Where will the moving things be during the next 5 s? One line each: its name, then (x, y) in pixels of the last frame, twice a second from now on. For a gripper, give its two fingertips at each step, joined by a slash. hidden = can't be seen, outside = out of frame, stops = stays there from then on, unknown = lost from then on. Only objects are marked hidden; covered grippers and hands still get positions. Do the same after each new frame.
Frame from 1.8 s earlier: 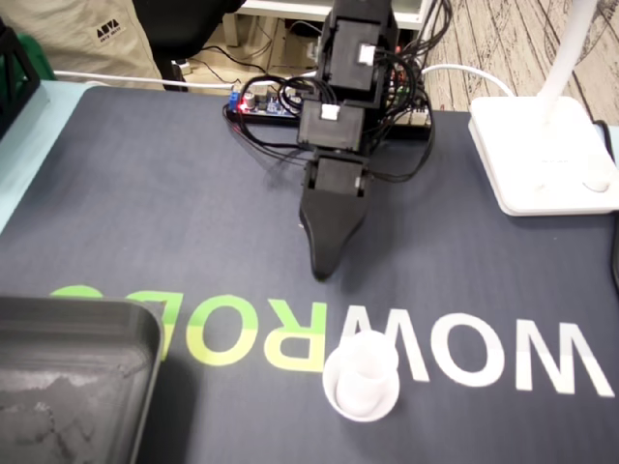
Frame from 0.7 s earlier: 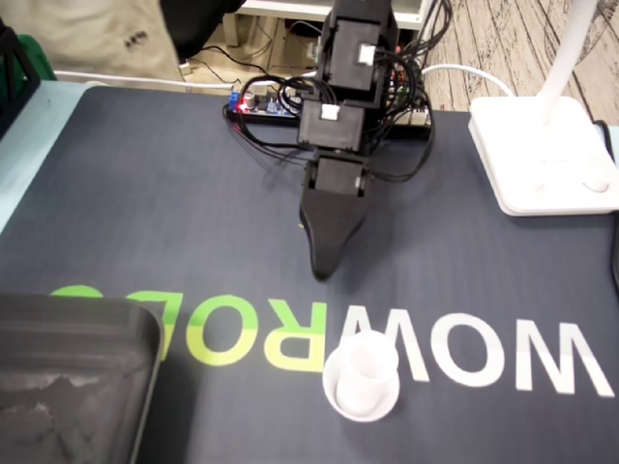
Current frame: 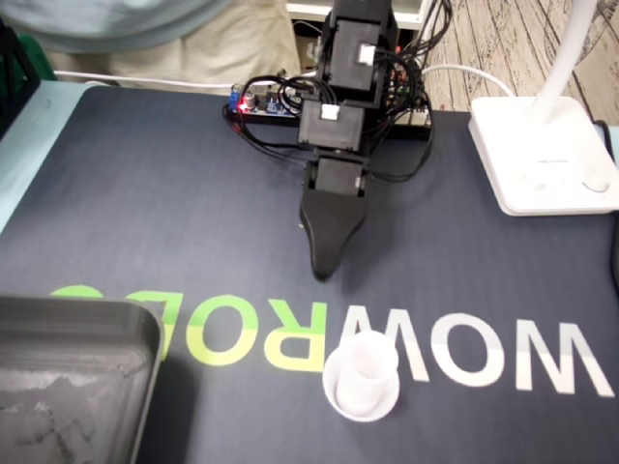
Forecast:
black robot gripper: (321, 278)/(324, 276) (323, 279)/(326, 276) (324, 279)/(327, 276) (327, 280)/(330, 277) (324, 282)/(338, 279) (307, 277)/(380, 266) (310, 322)/(424, 314) (317, 379)/(430, 377) (327, 410)/(428, 408) (332, 428)/(428, 426) (327, 430)/(404, 432)

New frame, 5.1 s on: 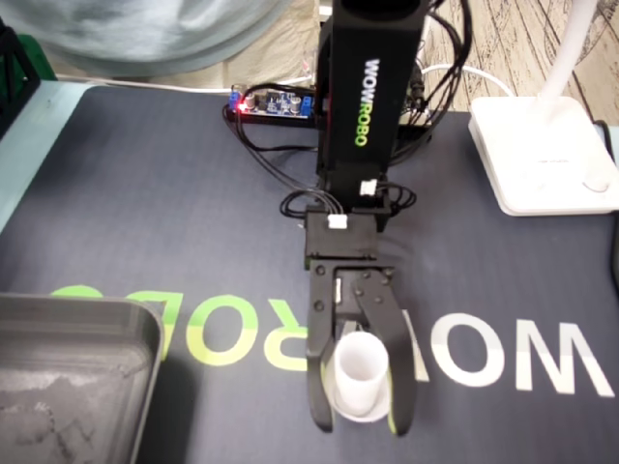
tall white cup: (360, 373) (348, 359) (336, 345) (263, 341) (82, 396) hidden hidden hidden hidden (324, 296) (360, 346)
black robot gripper: (326, 430)/(399, 433) (318, 421)/(384, 424) (310, 412)/(369, 415) (226, 410)/(268, 412) (0, 443)/(0, 429) (0, 460)/(0, 445) (0, 462)/(0, 462) (0, 450)/(0, 435) (167, 399)/(196, 396) (307, 366)/(358, 372) (336, 406)/(386, 412)

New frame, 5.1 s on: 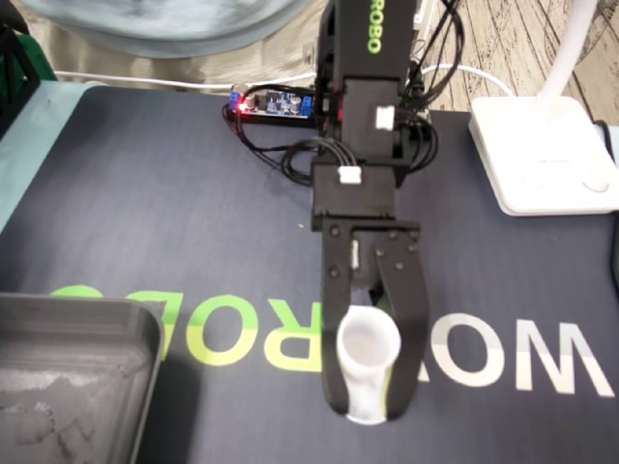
tall white cup: (368, 356) (369, 371) (364, 378) (359, 382) stops
small white bowl: (366, 385) (366, 385) (364, 386) (354, 393) stops
black robot gripper: (341, 414)/(392, 420) (345, 432)/(392, 436) (339, 439)/(385, 443) (330, 425)/(413, 429) (324, 376)/(380, 378) (318, 327)/(348, 326) (312, 277)/(315, 275) stops

